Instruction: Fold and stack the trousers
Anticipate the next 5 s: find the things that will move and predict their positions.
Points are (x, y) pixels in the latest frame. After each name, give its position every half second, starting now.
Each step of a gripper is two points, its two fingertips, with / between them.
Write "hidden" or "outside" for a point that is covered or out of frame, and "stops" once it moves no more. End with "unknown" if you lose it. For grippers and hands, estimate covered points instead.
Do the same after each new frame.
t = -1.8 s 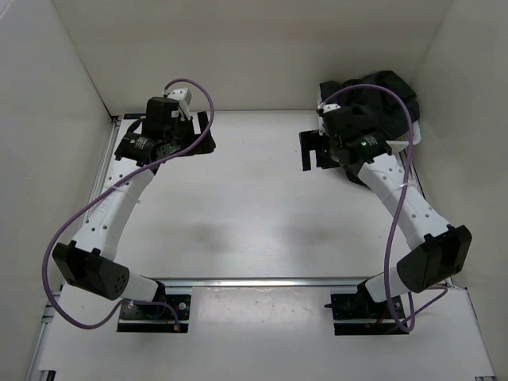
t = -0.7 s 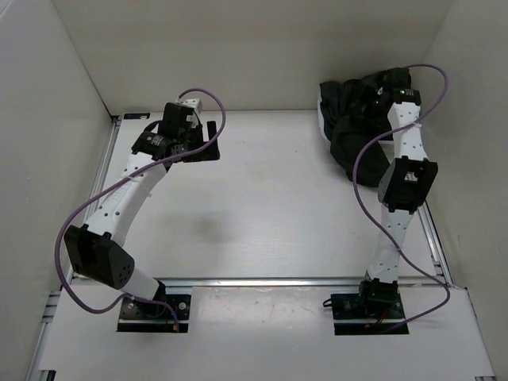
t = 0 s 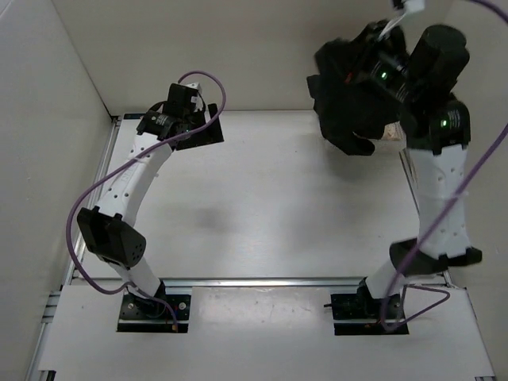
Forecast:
black trousers: (359, 92) (306, 182) (294, 202) (294, 199) (291, 193) (287, 175) (285, 160) (258, 175) (249, 182) (249, 181) (255, 155)
robot's left gripper: (194, 144)/(220, 138) (142, 144)/(166, 131) (195, 225)/(221, 219) (223, 220)/(228, 219) (225, 201)/(225, 201) (183, 160)/(183, 160) (129, 158)/(129, 158) (125, 170)/(145, 156) (134, 201)/(153, 184) (151, 204)/(158, 198) (136, 141)/(136, 141)
robot's right gripper: (328, 48)/(328, 48) (290, 155)/(317, 151) (347, 204)/(365, 221) (353, 197)/(365, 214) (346, 186)/(355, 198) (352, 161)/(353, 161) (377, 85)/(377, 86) (332, 130)/(350, 142) (337, 182)/(355, 196) (335, 187)/(337, 190) (350, 131)/(350, 131)

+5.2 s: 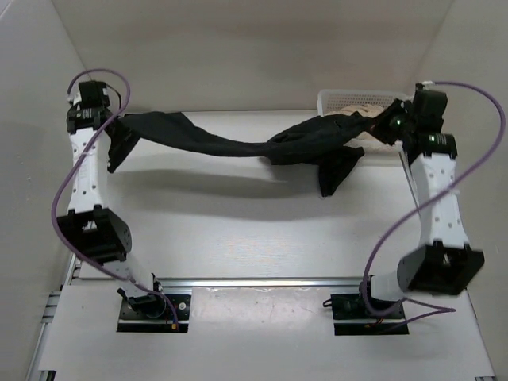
black trousers: (257, 145) (265, 182) (264, 184) (258, 170) (261, 179) (264, 190) (264, 192) (266, 193) (264, 199) stops
robot's left gripper: (118, 144)/(124, 139) (124, 186)/(124, 186) (142, 184)/(156, 171) (142, 145)/(142, 145) (117, 185)/(119, 183) (127, 198)/(135, 189) (144, 192)/(144, 192) (134, 182)/(134, 182) (129, 168)/(136, 163) (203, 180)/(203, 180) (203, 204)/(203, 204)
robot's right gripper: (364, 126)/(364, 126) (365, 213)/(365, 213) (367, 209)/(367, 209) (368, 200)/(368, 200) (377, 200)/(377, 200) (374, 201)/(374, 202) (372, 204)/(373, 204) (374, 205)/(381, 213) (380, 199)/(380, 199) (303, 195)/(303, 195) (300, 217)/(300, 217)

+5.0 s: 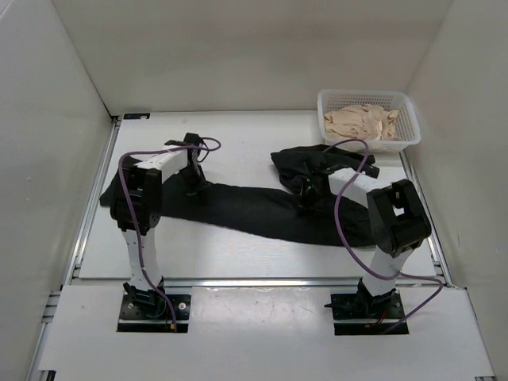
black trousers: (261, 201) (259, 208) (257, 214) (257, 214) (257, 214) (256, 217) (256, 217) (256, 217) (243, 212) (236, 212) (234, 214)
robot's left gripper: (204, 202)/(204, 202) (195, 210)/(199, 209) (239, 147)/(262, 144) (252, 170)/(273, 166) (274, 171)/(274, 171) (277, 206)/(277, 206) (267, 136)/(288, 135) (285, 179)/(287, 179) (256, 146)/(256, 146) (216, 151)/(222, 150) (226, 158)/(246, 156)
robot's right gripper: (299, 215)/(299, 215) (302, 229)/(314, 232) (351, 172)/(369, 189) (351, 170)/(356, 177) (357, 177)/(357, 177) (364, 212)/(364, 212) (361, 225)/(361, 225) (361, 226)/(361, 226) (354, 217)/(354, 217) (361, 225)/(361, 225) (361, 226)/(361, 226)

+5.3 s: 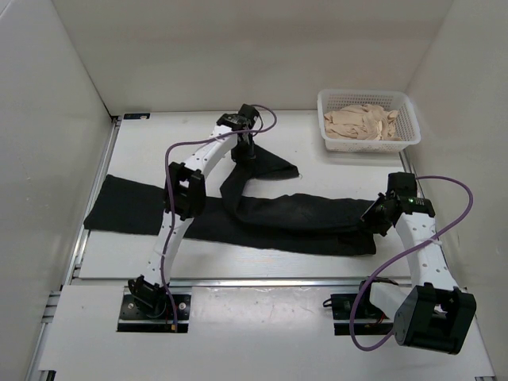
black trousers: (234, 214) (233, 199) (243, 204) (252, 202) (252, 202) (251, 201) (249, 200) stops
robot's left gripper: (245, 165)/(245, 165) (177, 113)/(177, 113) (176, 129)/(177, 129) (167, 159)/(167, 159) (201, 169)/(221, 165) (212, 175)/(212, 175) (147, 141)/(147, 141) (116, 143)/(116, 143) (128, 129)/(151, 123) (131, 126)/(131, 126) (170, 153)/(171, 153)
robot's right gripper: (361, 226)/(361, 226) (363, 212)/(363, 212) (374, 189)/(374, 189) (373, 176)/(373, 176) (372, 181)/(372, 181) (371, 182)/(371, 182) (375, 181)/(375, 181) (384, 184)/(384, 184) (375, 145)/(389, 157) (373, 178)/(378, 182) (351, 198)/(353, 199)

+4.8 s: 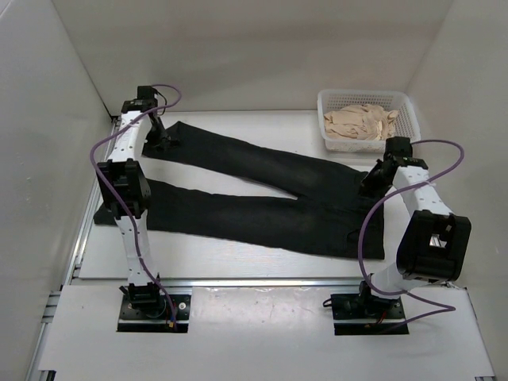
robot's left gripper: (157, 152)/(164, 149) (178, 149)/(180, 149) (174, 150)/(187, 143) (178, 141)/(179, 141) (133, 125)/(150, 112) (143, 103)/(143, 103) (177, 142)/(177, 142) (138, 126)/(138, 126) (137, 132)/(140, 129) (158, 200)/(159, 199) (160, 195)/(161, 194)
robot's right gripper: (361, 192)/(361, 193) (345, 192)/(346, 193) (341, 185)/(342, 186) (340, 188)/(341, 189) (340, 188)/(341, 189) (341, 187)/(341, 187) (341, 187)/(341, 187) (340, 192)/(340, 192) (345, 186)/(348, 187) (342, 226)/(344, 228) (339, 220)/(343, 224)

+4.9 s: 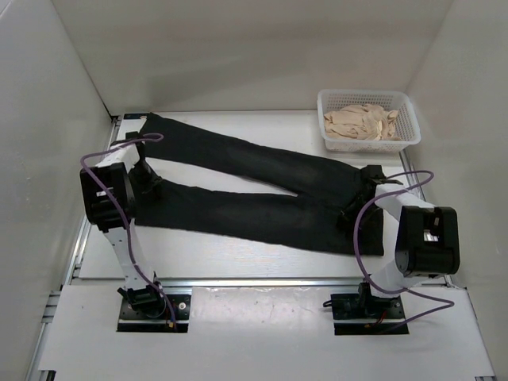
black trousers: (248, 192) (249, 183) (251, 183) (251, 183) (251, 183) (252, 183) (253, 179) (239, 161) (237, 183) (253, 192) (266, 189)
robot's left gripper: (158, 199)/(160, 198) (166, 166)/(169, 164) (119, 196)/(127, 187) (125, 203)/(136, 189) (133, 198)/(133, 198) (134, 188)/(134, 188) (133, 186)/(133, 186) (118, 149)/(118, 149) (101, 174)/(101, 174) (118, 152)/(118, 152) (149, 134)/(149, 134)
robot's right gripper: (339, 224)/(342, 228) (343, 195)/(358, 209) (342, 206)/(362, 224) (336, 216)/(354, 236) (343, 215)/(359, 236) (339, 232)/(349, 247) (350, 236)/(350, 236) (376, 185)/(376, 185) (381, 219)/(381, 219) (387, 224)/(387, 224) (383, 203)/(383, 203)

